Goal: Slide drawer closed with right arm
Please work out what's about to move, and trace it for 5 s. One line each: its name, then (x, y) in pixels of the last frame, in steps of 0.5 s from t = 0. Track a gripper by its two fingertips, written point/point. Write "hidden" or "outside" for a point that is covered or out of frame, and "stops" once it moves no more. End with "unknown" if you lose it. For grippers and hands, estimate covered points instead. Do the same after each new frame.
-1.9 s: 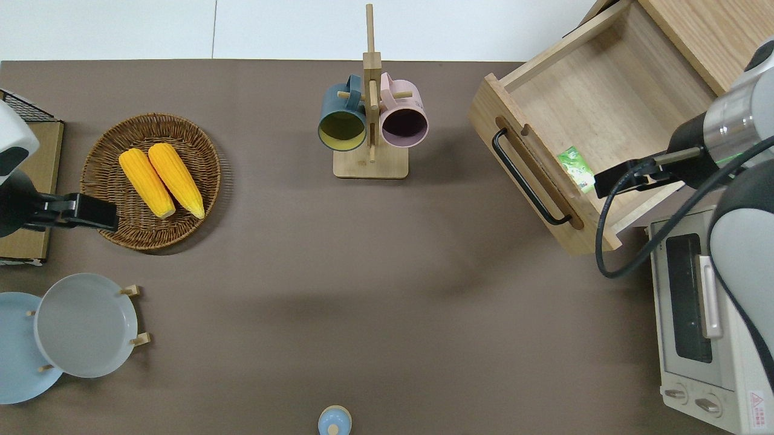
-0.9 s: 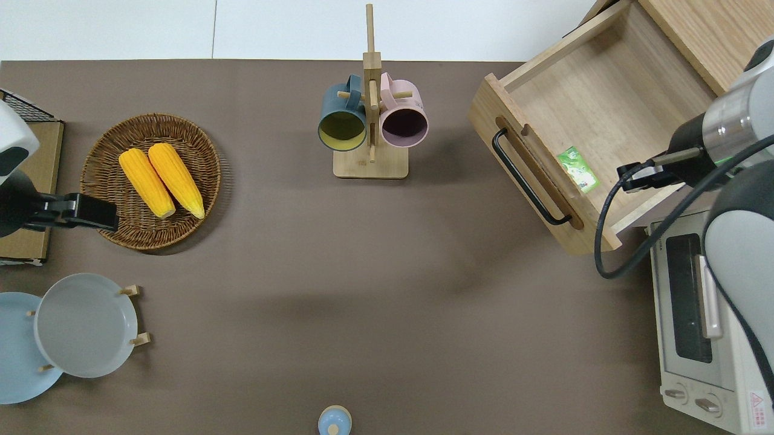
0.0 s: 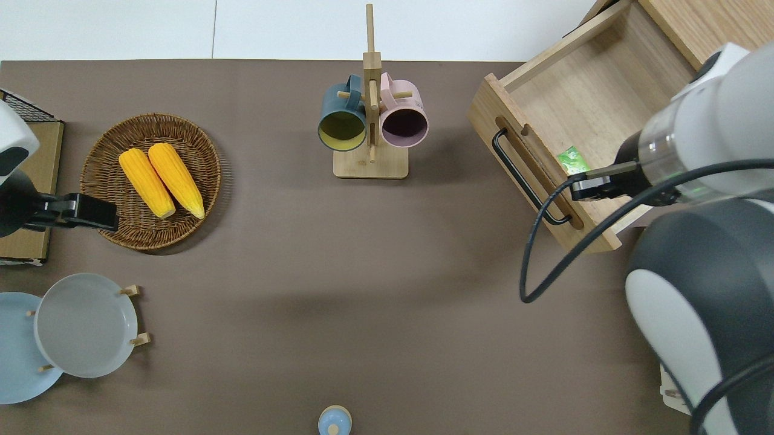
wooden drawer with black handle: (601, 123) (601, 123) (601, 123) (601, 123) (601, 123) (613, 115) (624, 108) (660, 83) (696, 60) (721, 43) (734, 35)
right gripper: (607, 179)/(612, 188) (557, 196)/(562, 205) (530, 193)/(536, 202) (519, 182)/(525, 190) (528, 172)/(535, 180) (541, 164)/(547, 172) (553, 156)/(559, 164) (589, 131)/(595, 139) (624, 106)/(631, 115) (649, 89)/(655, 98) (659, 83)/(665, 92)

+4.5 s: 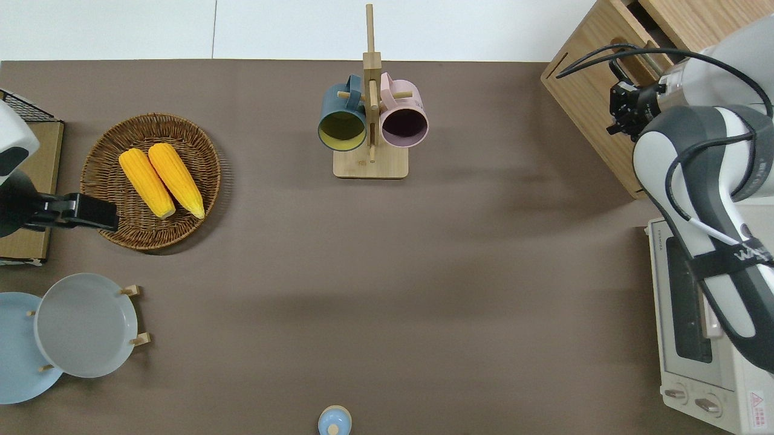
right gripper: (651, 88)/(657, 97) (659, 84)/(665, 92) (649, 89)/(656, 98) (630, 108)/(636, 117) (611, 127)/(617, 136) (597, 146)/(604, 154) (615, 157)/(621, 166) (634, 161)/(638, 171) (650, 161)/(655, 170) (666, 159)/(671, 168) (664, 159)/(669, 169)

